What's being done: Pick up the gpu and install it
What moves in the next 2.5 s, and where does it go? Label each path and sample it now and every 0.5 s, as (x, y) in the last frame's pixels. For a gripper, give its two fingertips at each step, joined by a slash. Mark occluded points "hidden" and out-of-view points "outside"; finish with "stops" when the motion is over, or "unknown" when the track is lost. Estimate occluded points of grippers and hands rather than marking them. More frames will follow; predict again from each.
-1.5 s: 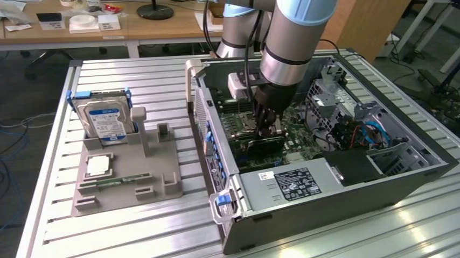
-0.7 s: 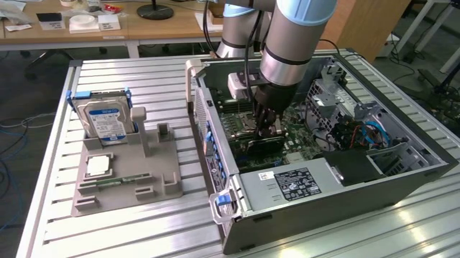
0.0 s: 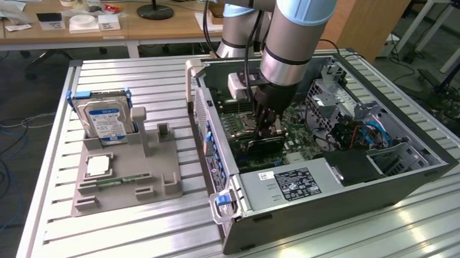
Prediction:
gripper: (258, 138)/(258, 138) (258, 138)/(258, 138) (259, 136)/(259, 136) (260, 132)/(260, 132) (261, 129)/(261, 129) (262, 125)/(262, 126)

